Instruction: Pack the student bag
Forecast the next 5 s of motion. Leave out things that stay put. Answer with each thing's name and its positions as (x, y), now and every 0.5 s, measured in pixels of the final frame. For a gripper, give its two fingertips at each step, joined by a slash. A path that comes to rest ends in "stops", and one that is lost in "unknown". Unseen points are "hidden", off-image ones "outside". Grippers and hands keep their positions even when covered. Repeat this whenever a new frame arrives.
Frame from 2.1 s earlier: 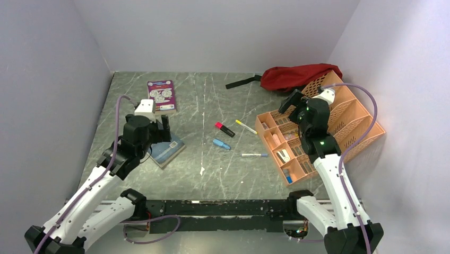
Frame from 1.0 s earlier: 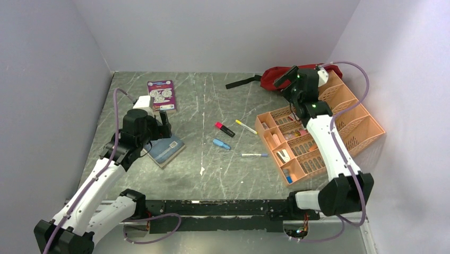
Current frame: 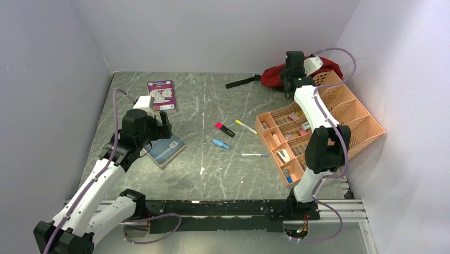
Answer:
red backpack: (301, 75) (262, 47) (235, 73) (208, 99) (201, 114) (209, 122) (213, 125) stops
robot's left gripper: (150, 126)/(170, 126) (148, 126)/(169, 125) (136, 118)/(157, 116) (125, 112)/(148, 109) (141, 120)/(162, 119) (153, 129)/(172, 128) (160, 136)/(176, 131) (151, 135)/(169, 130) (143, 135)/(162, 129) stops
robot's right gripper: (286, 76)/(287, 77) (262, 28)/(263, 28) (200, 49)/(200, 49) (192, 101)/(193, 100) (228, 139)/(240, 137) (248, 135)/(265, 138) (225, 138)/(238, 139) (194, 148)/(203, 141) (188, 150)/(191, 138) (190, 150)/(191, 141) (191, 145)/(191, 141)

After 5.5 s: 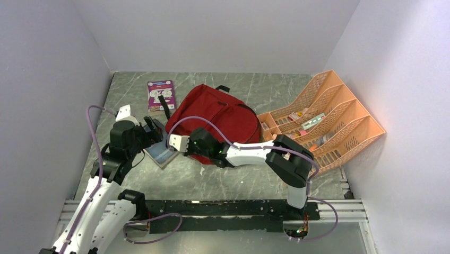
robot's left gripper: (142, 135)/(161, 129) (142, 135)/(161, 129) (142, 135)/(161, 129) (142, 135)/(161, 129) (146, 136)/(165, 130) (153, 136)/(171, 131) (154, 136)/(171, 131) (154, 136)/(171, 131) (159, 138)/(175, 134) (175, 142)/(187, 140) (186, 151)/(199, 148)
robot's right gripper: (188, 142)/(188, 139) (192, 147)/(193, 139) (192, 143)/(193, 141) (192, 142)/(192, 142) (196, 144)/(196, 144) (197, 145)/(197, 145) (197, 145)/(197, 145) (198, 144)/(198, 144) (202, 143)/(202, 143) (206, 144)/(206, 144) (207, 146)/(207, 146)

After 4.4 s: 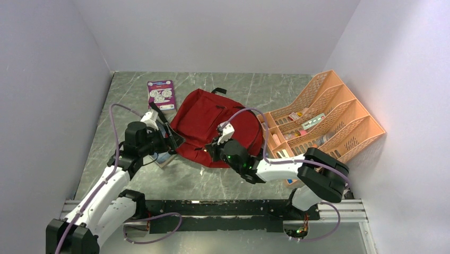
red backpack: (217, 129) (218, 129) (219, 129) (219, 130) (212, 129) (203, 127) (203, 128) (203, 129) (202, 130) (201, 131) (200, 133)
robot's left gripper: (172, 142)/(185, 140) (186, 149)/(198, 148) (190, 153)/(204, 147) (200, 149)/(200, 148) (190, 142)/(190, 142) (178, 140)/(179, 140) (167, 128)/(179, 126) (197, 126)/(206, 137) (222, 141)/(223, 153) (224, 151)/(224, 154) (215, 157)/(215, 157)
robot's right gripper: (206, 144)/(206, 144) (207, 145)/(207, 145) (205, 146)/(205, 146) (205, 149)/(205, 149) (221, 145)/(221, 145) (244, 137)/(244, 137) (240, 136)/(240, 136) (237, 137)/(237, 137) (236, 139)/(236, 139) (236, 140)/(236, 140) (241, 136)/(241, 136)

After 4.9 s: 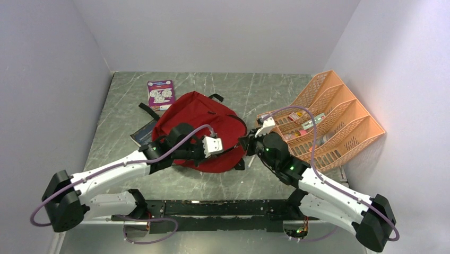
robot's left gripper: (217, 156)/(217, 156) (209, 160)/(209, 160) (204, 160)/(204, 161) (199, 155)/(199, 156) (193, 152)/(193, 152) (196, 129)/(211, 146) (217, 130)/(235, 140) (222, 131)/(240, 137) (235, 136)/(235, 136) (231, 141)/(231, 141) (230, 134)/(230, 134)
robot's right gripper: (240, 137)/(240, 137) (251, 129)/(251, 129) (248, 117)/(248, 117) (227, 103)/(227, 103) (218, 103)/(218, 103) (219, 102)/(219, 102) (221, 106)/(221, 106) (221, 108)/(221, 108) (221, 108)/(221, 108) (218, 102)/(218, 102) (224, 100)/(228, 99)

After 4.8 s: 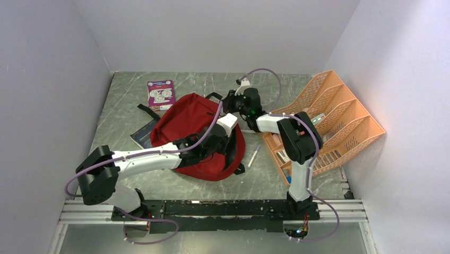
robot's left gripper: (229, 140)/(229, 140) (230, 120)/(230, 120) (228, 117)/(228, 118) (222, 117)/(232, 128) (206, 134)/(221, 147) (204, 138)/(220, 149) (209, 136)/(210, 136) (207, 127)/(207, 127) (204, 124)/(204, 125) (207, 122)/(207, 122) (207, 97)/(207, 97)
robot's right gripper: (220, 102)/(223, 101) (239, 110)/(244, 110) (229, 133)/(231, 132) (220, 137)/(221, 137) (216, 134)/(217, 134) (211, 129)/(212, 129) (225, 126)/(229, 127) (238, 139)/(249, 143) (229, 146)/(241, 151) (230, 155)/(239, 157) (227, 129)/(227, 129)

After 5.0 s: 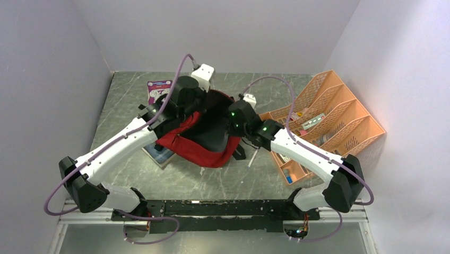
red backpack: (201, 128) (225, 115) (237, 119) (238, 127) (239, 128) (240, 128) stops
robot's left gripper: (206, 95)/(207, 95) (214, 67)/(214, 68) (211, 101)/(212, 101) (202, 104)/(213, 105) (206, 111)/(218, 112) (183, 102)/(198, 102) (151, 138)/(167, 130) (140, 159)/(155, 149) (148, 160)/(159, 152) (157, 153)/(157, 152) (158, 152)/(158, 152)
robot's right gripper: (227, 127)/(227, 127) (255, 89)/(255, 89) (270, 110)/(270, 110) (273, 125)/(273, 125) (272, 131)/(282, 132) (265, 115)/(277, 117) (204, 128)/(215, 126) (182, 143)/(192, 140) (178, 145)/(187, 142) (178, 142)/(189, 139) (178, 139)/(189, 137)

